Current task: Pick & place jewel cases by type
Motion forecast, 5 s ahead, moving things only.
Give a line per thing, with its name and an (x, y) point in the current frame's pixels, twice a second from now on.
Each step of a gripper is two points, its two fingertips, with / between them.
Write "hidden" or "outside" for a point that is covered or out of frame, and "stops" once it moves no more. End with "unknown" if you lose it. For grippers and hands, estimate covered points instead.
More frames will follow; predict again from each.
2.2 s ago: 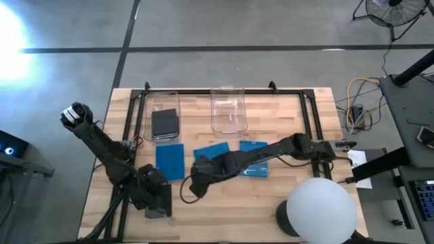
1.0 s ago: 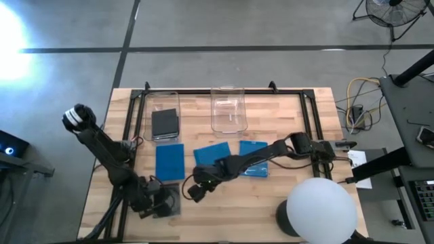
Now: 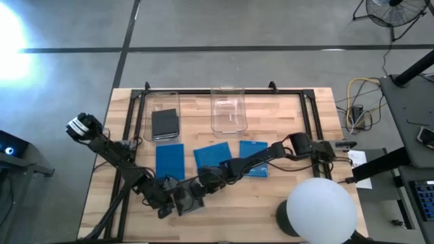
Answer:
black jewel case: (189, 197) (189, 197) (189, 197) (189, 197) (187, 195) (187, 194) (187, 194) (186, 193) (185, 193) (177, 147) (168, 124)
robot's left gripper: (173, 202)/(174, 205) (171, 202)/(172, 205) (172, 202)/(173, 206) (173, 203)/(174, 206) (172, 203)/(173, 206) (173, 202)/(174, 206) (174, 202)/(175, 205) (176, 196)/(177, 200) (171, 198)/(172, 202) (165, 188)/(166, 192) (152, 149)/(152, 153)
robot's right gripper: (193, 197)/(199, 194) (188, 198)/(193, 194) (198, 192)/(204, 188) (194, 197)/(200, 193) (187, 198)/(191, 192) (183, 199)/(188, 194) (183, 199)/(188, 196) (190, 198)/(191, 197) (189, 198)/(190, 197) (184, 157)/(185, 156) (164, 123)/(165, 123)

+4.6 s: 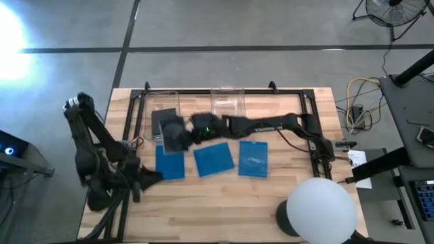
black jewel case: (174, 135) (166, 120) (165, 122) (165, 125) stops
blue disc case: (170, 162) (170, 162) (170, 162) (170, 162) (170, 162) (170, 162) (170, 162) (172, 161) (177, 162) (180, 168) (183, 176)
robot's left gripper: (163, 175)/(163, 178) (150, 143)/(149, 147) (144, 132)/(143, 136) (145, 129)/(145, 132) (154, 156)/(154, 158) (156, 174)/(157, 175) (152, 166)/(155, 166) (154, 165)/(157, 165) (162, 167)/(165, 167) (162, 172)/(165, 172) (165, 180)/(168, 181)
robot's right gripper: (178, 142)/(179, 141) (163, 122)/(164, 122) (163, 120)/(166, 121) (173, 125)/(179, 125) (193, 141)/(198, 136) (185, 161)/(190, 157) (182, 164)/(187, 162) (183, 169)/(189, 167) (185, 169)/(191, 167) (187, 178)/(193, 176) (194, 196)/(200, 192)

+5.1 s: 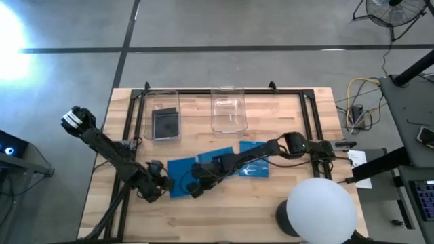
blue disc case: (183, 177) (181, 188) (179, 192) (184, 187) (188, 182) (199, 152) (212, 115) (221, 98) (224, 105) (222, 113) (221, 115)
clear plastic bin: (229, 111) (229, 111) (229, 111) (229, 111) (229, 111) (229, 111) (229, 111) (229, 111) (227, 111) (220, 111) (220, 111)
robot's left gripper: (165, 183)/(168, 183) (166, 198)/(170, 199) (167, 199)/(170, 200) (168, 196)/(171, 198) (170, 195)/(173, 197) (169, 176)/(171, 178) (168, 165)/(169, 168) (171, 154)/(172, 155) (169, 152)/(171, 154) stops
robot's right gripper: (194, 196)/(200, 193) (200, 198)/(206, 192) (192, 203)/(198, 198) (185, 203)/(191, 199) (189, 199)/(189, 199) (206, 159)/(206, 159) (219, 116)/(219, 116) (224, 108)/(224, 108) (228, 116)/(228, 116) (224, 122)/(227, 122) (237, 119)/(245, 117)

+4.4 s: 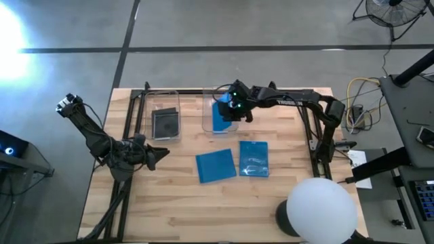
blue disc case: (216, 166) (216, 166) (216, 166) (216, 166) (216, 166) (216, 166) (213, 169) (211, 172) (206, 170) (201, 168) (200, 165)
robot's left gripper: (167, 150)/(169, 151) (167, 151)/(169, 153) (168, 152)/(170, 154) (176, 168)/(178, 170) (186, 186)/(187, 188) (194, 177)/(196, 179) (195, 173)/(197, 175) (192, 176)/(194, 179) (184, 180)/(186, 182) (187, 178)/(189, 181) (189, 176)/(191, 179)
robot's right gripper: (222, 120)/(224, 121) (229, 120)/(237, 119) (232, 145)/(239, 140) (228, 181)/(235, 176) (223, 182)/(231, 178) (223, 171)/(230, 166) (228, 169)/(235, 164) (224, 177)/(230, 172) (212, 180)/(216, 175) (201, 176)/(206, 172) (205, 173)/(209, 171)

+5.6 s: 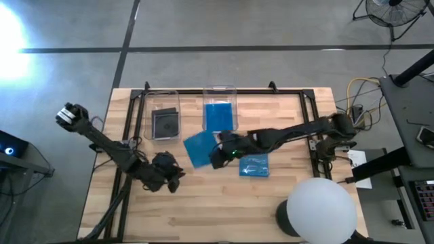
blue disc case: (203, 148) (213, 122) (218, 115) (218, 118) stops
blue disc case: (254, 159) (254, 159) (254, 159) (254, 159) (254, 159) (254, 159) (254, 159) (254, 159) (254, 159) (254, 159) (239, 164)
robot's left gripper: (183, 171)/(185, 174) (178, 168)/(179, 171) (179, 165)/(180, 168) (180, 156)/(181, 158) (180, 156)/(181, 158) (180, 159)/(181, 161) (179, 159)/(180, 162) (178, 165)/(179, 168) (178, 167)/(178, 170) (180, 166)/(181, 169) (187, 157)/(189, 160)
robot's right gripper: (211, 158)/(211, 158) (226, 119)/(226, 119) (231, 118)/(231, 118) (227, 121)/(227, 120) (227, 111)/(230, 102) (219, 111)/(223, 99) (225, 124)/(232, 114) (248, 168)/(252, 159) (263, 164)/(272, 161) (270, 155)/(279, 156) (263, 152)/(271, 153)

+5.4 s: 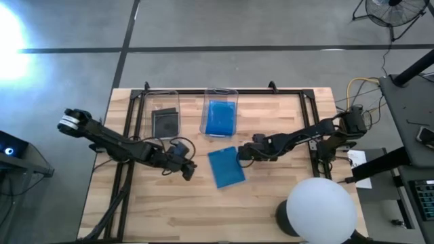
blue disc case: (227, 167) (227, 167) (221, 167) (214, 167) (210, 164) (210, 160) (209, 156) (212, 127) (219, 109) (221, 111) (221, 116)
robot's left gripper: (193, 162)/(195, 165) (199, 173)/(201, 175) (203, 180)/(204, 183) (201, 181)/(202, 183) (199, 181)/(200, 184) (201, 177)/(202, 180) (194, 177)/(195, 180) (181, 164)/(182, 167) (175, 156)/(176, 159) (176, 153)/(177, 156) (177, 157)/(178, 159)
robot's right gripper: (246, 158)/(253, 158) (235, 168)/(242, 168) (227, 170)/(234, 169) (221, 170)/(227, 169) (214, 173)/(219, 172) (217, 174)/(219, 174) (217, 173)/(217, 173) (214, 143)/(214, 144) (225, 121)/(226, 121) (222, 123)/(223, 123) (221, 125)/(227, 126)

